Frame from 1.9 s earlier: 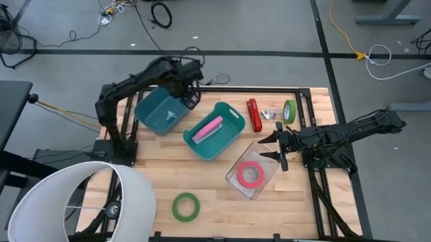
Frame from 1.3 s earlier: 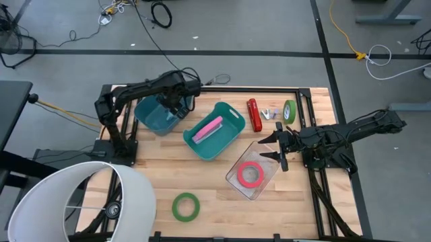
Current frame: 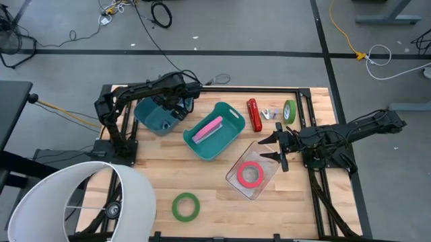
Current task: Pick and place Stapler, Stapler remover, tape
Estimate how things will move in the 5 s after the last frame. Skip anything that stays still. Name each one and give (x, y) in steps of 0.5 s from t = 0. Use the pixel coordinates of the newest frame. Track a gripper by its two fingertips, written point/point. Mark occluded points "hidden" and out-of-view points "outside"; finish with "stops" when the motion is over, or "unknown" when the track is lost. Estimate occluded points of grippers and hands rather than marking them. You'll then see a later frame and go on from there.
robot's left gripper: (160, 106)/(170, 114) (167, 104)/(178, 112) (181, 109)/(191, 120) (192, 137)/(197, 150) (195, 167)/(195, 184) (195, 180)/(192, 197) (195, 192)/(192, 208) (196, 194)/(193, 206) (189, 193)/(186, 205) (183, 193)/(182, 204) (184, 192)/(184, 201)

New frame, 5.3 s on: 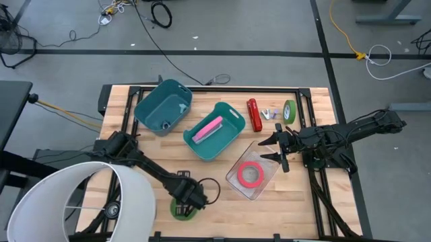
narrow green tape roll: (184, 206) (187, 206) (208, 197) (226, 184) (236, 178) (246, 172) (250, 171) (251, 174) (253, 174) (256, 168) (257, 165)
robot's left gripper: (185, 193)/(184, 198) (189, 192)/(188, 197) (210, 182)/(209, 187) (228, 169)/(228, 174) (240, 159)/(240, 164) (248, 154)/(248, 159) (253, 158)/(253, 162) (252, 161)/(253, 166) (252, 159)/(253, 168) (251, 158)/(253, 169) (247, 152)/(249, 163)
robot's right gripper: (260, 156)/(258, 145) (260, 156)/(258, 145) (260, 156)/(258, 145) (262, 154)/(260, 143) (268, 147)/(267, 142) (271, 143)/(271, 143) stops

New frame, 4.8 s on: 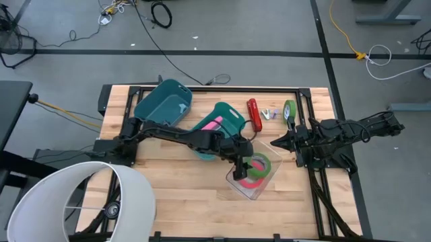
robot's left gripper: (250, 156)/(252, 167) (245, 144)/(248, 155) (244, 145)/(245, 149) (240, 145)/(240, 145) (218, 137)/(218, 138) (199, 124)/(199, 124) (200, 121)/(200, 122) stops
robot's right gripper: (271, 144)/(271, 144) (271, 144)/(271, 144) (271, 145)/(271, 144) (271, 145)/(271, 145) (271, 144)/(271, 144) (270, 140)/(270, 140) (271, 127)/(271, 125) (271, 118)/(272, 115) (271, 110)/(272, 107) (278, 105)/(280, 103) (283, 105)/(289, 101)

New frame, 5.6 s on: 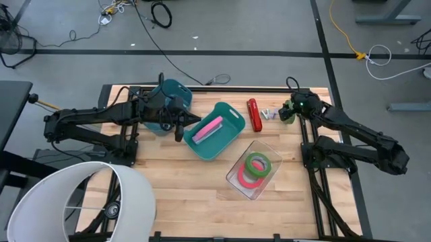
wide green tape roll: (290, 112) (290, 112) (290, 112) (288, 112) (287, 109) (282, 101) (272, 114) (262, 127) (262, 146) (263, 161) (260, 166)
robot's right gripper: (283, 104)/(294, 99) (286, 106)/(297, 102) (284, 110)/(293, 106) (285, 109)/(290, 107) (285, 109)/(289, 106) (281, 92)/(284, 89) (272, 95)/(275, 93) (263, 119)/(263, 116) (265, 141)/(264, 138) (267, 155)/(264, 152) (262, 166)/(259, 163)

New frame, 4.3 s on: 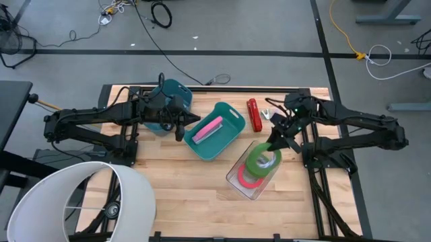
wide green tape roll: (264, 158) (261, 165) (259, 168) (257, 170) (255, 172) stops
robot's right gripper: (268, 151)/(266, 148) (263, 161)/(261, 158) (259, 171)/(256, 167) (258, 172)/(255, 167) (258, 173)/(254, 165) (259, 163)/(255, 155) (255, 137)/(256, 129) (255, 127)/(258, 119) (255, 117)/(261, 110) (263, 117)/(272, 110) (258, 116)/(268, 110)

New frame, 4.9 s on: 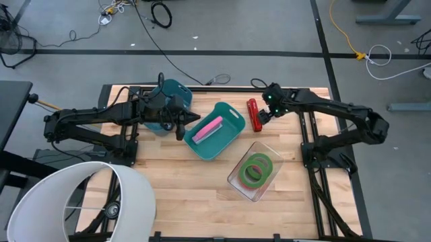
red stapler: (255, 115) (255, 115) (255, 115) (255, 115) (255, 115) (255, 114) (256, 101) (251, 98) (239, 102) (233, 107) (231, 112)
robot's right gripper: (261, 116)/(271, 110) (251, 112)/(260, 108) (249, 111)/(258, 108) (249, 112)/(257, 108) (250, 111)/(255, 109) (250, 109)/(254, 107) (252, 96)/(256, 94) (248, 94)/(251, 90) (239, 102)/(240, 97) (233, 112)/(233, 105) (233, 115)/(232, 108)

